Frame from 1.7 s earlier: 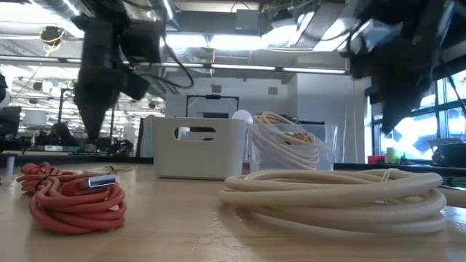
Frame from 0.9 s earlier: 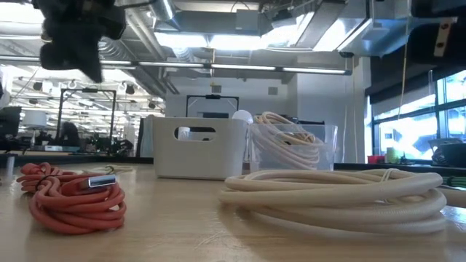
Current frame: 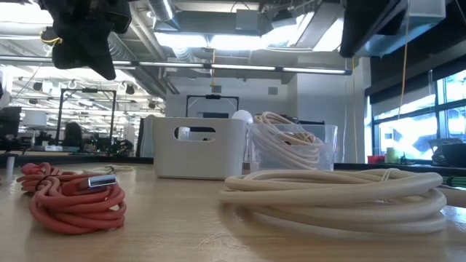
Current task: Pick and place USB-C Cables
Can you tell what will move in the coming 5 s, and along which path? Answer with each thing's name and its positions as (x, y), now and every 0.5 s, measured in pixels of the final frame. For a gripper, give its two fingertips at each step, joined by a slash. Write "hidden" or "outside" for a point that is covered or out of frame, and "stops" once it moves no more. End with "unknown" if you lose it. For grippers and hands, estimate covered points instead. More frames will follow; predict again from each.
beige coiled cable: (338, 201) (338, 201) (338, 201) (331, 129) (324, 39) (301, 42) (290, 93) (287, 125) (289, 132) (291, 134) (292, 134)
robot's left gripper: (112, 79)/(112, 79) (108, 74)/(108, 74) (113, 58)/(113, 58) (113, 58)/(113, 58) (113, 58)/(113, 58) (114, 58)/(114, 58) (114, 59)/(114, 59) (115, 59)/(115, 59) (115, 59)/(115, 59) (113, 60)/(113, 60) (66, 101)/(68, 99)
robot's right gripper: (347, 53)/(347, 53) (321, 51)/(334, 78) (310, 154)/(323, 162) (312, 198)/(320, 194) (356, 19)/(359, 21) (300, 54)/(301, 53) (289, 101)/(291, 101) (294, 127)/(295, 126) (295, 133)/(297, 132) (292, 104)/(302, 97) (300, 42)/(310, 39)

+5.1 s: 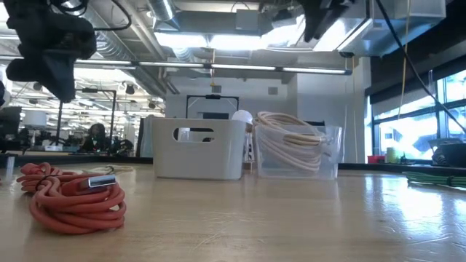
thin white cable: (107, 170) (107, 170) (107, 170) (115, 153) (124, 132) (134, 111) (173, 68) (188, 94) (194, 121) (195, 128) hidden
robot's left gripper: (67, 103)/(70, 101) (70, 120)/(88, 112) (85, 148)/(108, 140) (93, 175)/(118, 170) (103, 174)/(107, 174) (134, 123)/(135, 123) (186, 50)/(186, 50) (194, 92)/(194, 92) (197, 120)/(197, 120) (195, 139)/(195, 139) (199, 159)/(199, 159)
robot's right gripper: (307, 43)/(316, 41) (315, 38)/(323, 37) (316, 36)/(323, 35) (318, 32)/(324, 31) (318, 31)/(324, 30) (320, 28)/(326, 28) stops

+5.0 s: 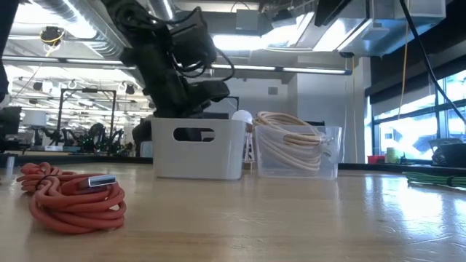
green coiled cable: (438, 180) (438, 180) (438, 180) (438, 180) (438, 180) (438, 180) (430, 148) (421, 116) hidden hidden hidden
robot's left gripper: (199, 159)/(199, 159) (202, 159)/(211, 154) (208, 99)/(216, 88) (166, 30)/(169, 19) (156, 16)/(158, 6) (157, 15)/(159, 6) (157, 15)/(159, 6) (157, 16)/(159, 7) outside outside outside
robot's right gripper: (317, 27)/(323, 26) (317, 27)/(323, 26) (328, 23)/(333, 25) (456, 52)/outside (456, 141)/outside (432, 177)/(453, 182) (440, 185)/(449, 187) (411, 118)/(411, 118) outside outside outside

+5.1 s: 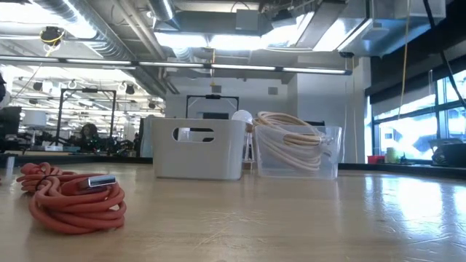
green coiled cable: hidden hidden hidden hidden hidden hidden (207, 123) (204, 140) hidden hidden hidden
robot's left gripper: outside outside outside outside outside (209, 51)/(210, 49) (211, 111)/(212, 109) (203, 157)/(204, 156) (212, 162)/(217, 158) (209, 122)/(218, 112) (122, 54)/(124, 37)

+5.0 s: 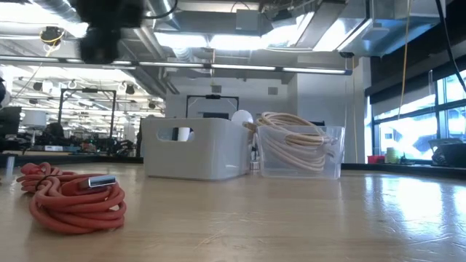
white plastic bin: (197, 148) (197, 148) (200, 148) (206, 148) (209, 148) stops
robot's left gripper: (122, 54)/(124, 37) (75, 142)/(74, 142) (131, 174)/(131, 174) (160, 164)/(160, 164) (121, 143)/(121, 143) (101, 21)/(101, 21) (122, 27)/(122, 27) (30, 4)/outside outside outside outside
robot's right gripper: outside outside outside outside outside outside outside outside/(317, 7) outside outside outside

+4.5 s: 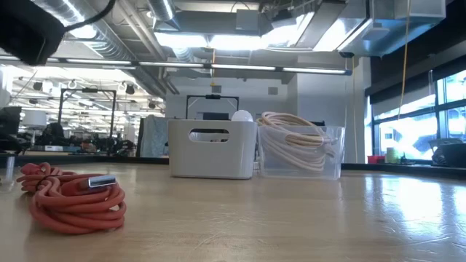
red coiled cable: (52, 179) (56, 179) (60, 179) stops

